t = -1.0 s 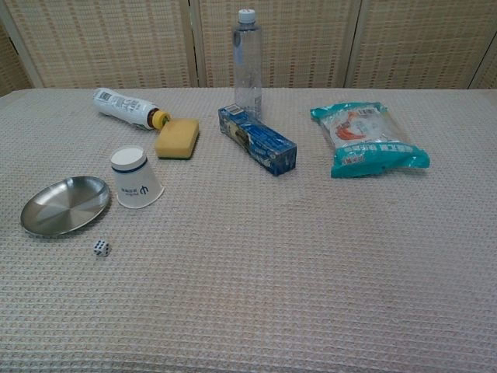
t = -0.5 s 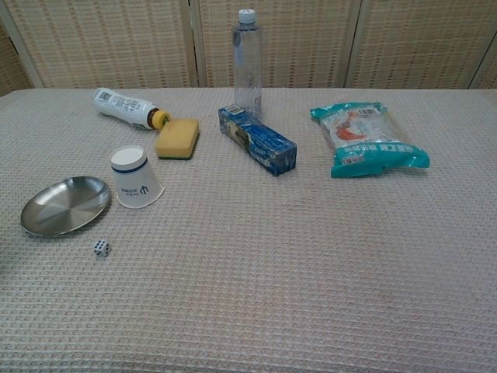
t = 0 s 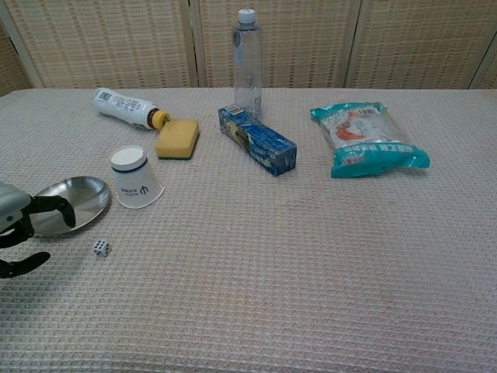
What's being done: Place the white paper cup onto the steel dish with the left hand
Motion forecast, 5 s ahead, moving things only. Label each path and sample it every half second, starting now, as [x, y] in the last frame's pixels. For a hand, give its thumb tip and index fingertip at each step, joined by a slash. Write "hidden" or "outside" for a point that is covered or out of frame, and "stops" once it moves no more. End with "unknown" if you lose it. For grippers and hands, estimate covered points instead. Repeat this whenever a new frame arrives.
small white die: [102, 249] [102, 249] [102, 249] [102, 249] [86, 233] [59, 207] [58, 199] [63, 207] stops
left robot hand: [48, 255]/[72, 225] [75, 260]/[97, 230] [89, 259]/[108, 235] [96, 260]/[108, 241] [84, 242]/[91, 225] [60, 216]/[65, 199] [58, 205]/[67, 182] [56, 199]/[85, 144] [78, 177]/[108, 109] [125, 181]/[156, 128] [134, 190]/[157, 161]

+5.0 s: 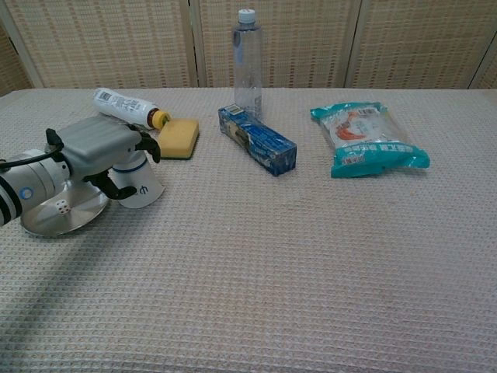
white paper cup: [135, 178] [129, 180] [83, 176] [60, 193] [56, 179] [64, 195] [62, 186] [63, 183] [61, 182] [50, 176] [13, 186]
round steel dish: [65, 206] [56, 211] [56, 211] [56, 210] [62, 206] [67, 205] stops
left robot hand: [134, 190]/[157, 161] [133, 190]/[148, 167] [87, 186]/[103, 162] [63, 201]/[78, 179] [60, 186]/[73, 165] [71, 201]/[85, 180] [68, 193]/[81, 173] [67, 190]/[81, 171] [67, 190]/[80, 171] [56, 184]/[70, 163] [14, 190]/[30, 162]

